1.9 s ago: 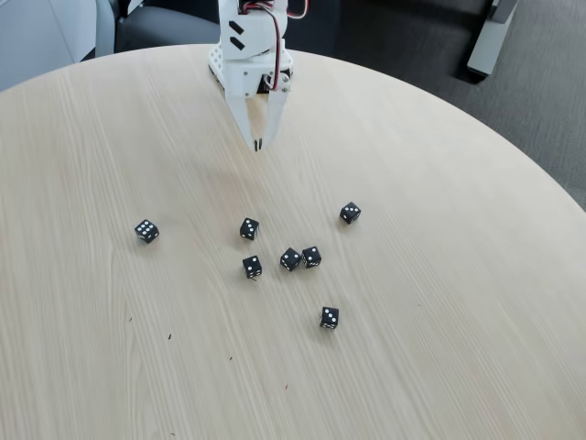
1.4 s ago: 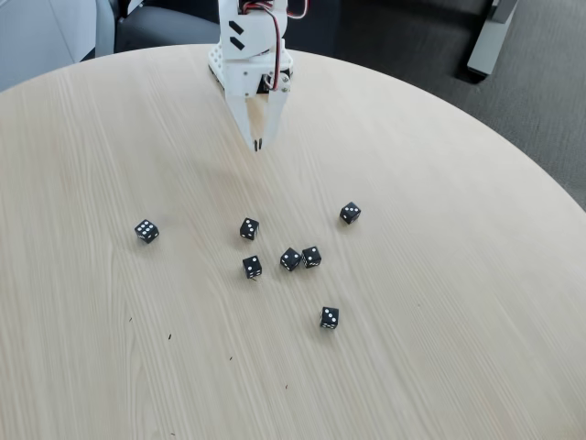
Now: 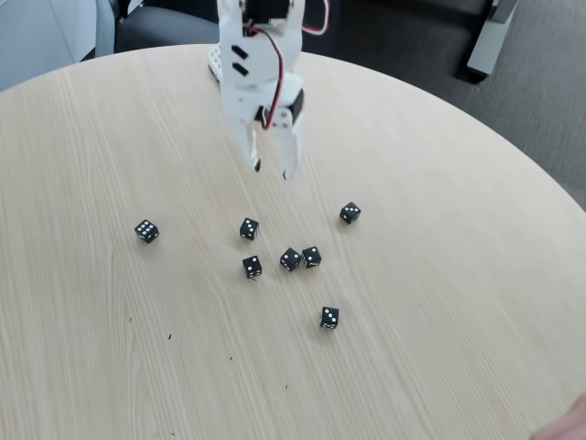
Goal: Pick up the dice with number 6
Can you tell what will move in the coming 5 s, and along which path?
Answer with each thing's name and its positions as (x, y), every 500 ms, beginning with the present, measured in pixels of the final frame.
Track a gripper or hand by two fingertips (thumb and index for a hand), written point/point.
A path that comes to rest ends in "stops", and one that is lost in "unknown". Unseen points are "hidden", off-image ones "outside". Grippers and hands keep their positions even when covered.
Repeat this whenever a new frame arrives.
white robot gripper: (257, 170)/(287, 179) (203, 185)/(232, 202) (148, 200)/(177, 225) (122, 223)/(153, 249) (125, 230)/(156, 256) (119, 226)/(148, 253) (110, 219)/(136, 248) (124, 226)/(153, 253) (135, 233)/(165, 256) (137, 228)/(165, 251) (143, 221)/(168, 243)
human hand: outside outside (542, 352)/(518, 369) (536, 359)/(512, 376) (537, 364)/(515, 380) (534, 369)/(512, 385) (530, 374)/(507, 390) (522, 384)/(501, 400) (519, 394)/(498, 412) (524, 399)/(504, 417) (533, 401)/(515, 417)

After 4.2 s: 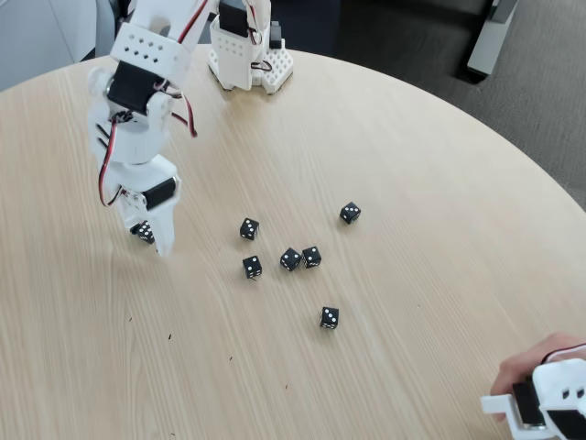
black die with six white pips on top: (146, 231) (147, 232) (145, 230) (139, 225) (133, 219) (146, 190) (290, 110) (287, 132) (278, 149) (271, 150) (270, 150)
white robot gripper: (134, 233)/(163, 256) (139, 225)/(166, 248) (142, 221)/(161, 239) (139, 217)/(152, 231) (133, 211)/(148, 224) (139, 190)/(161, 195) (280, 116)/(301, 112) (278, 136)/(299, 130) (269, 152)/(289, 147) (261, 152)/(281, 149) (260, 152)/(280, 149)
human hand: (519, 398)/(498, 417) (528, 400)/(508, 417) (532, 401)/(514, 415) (543, 399)/(525, 409) (562, 397)/(545, 401) outside outside outside outside outside outside

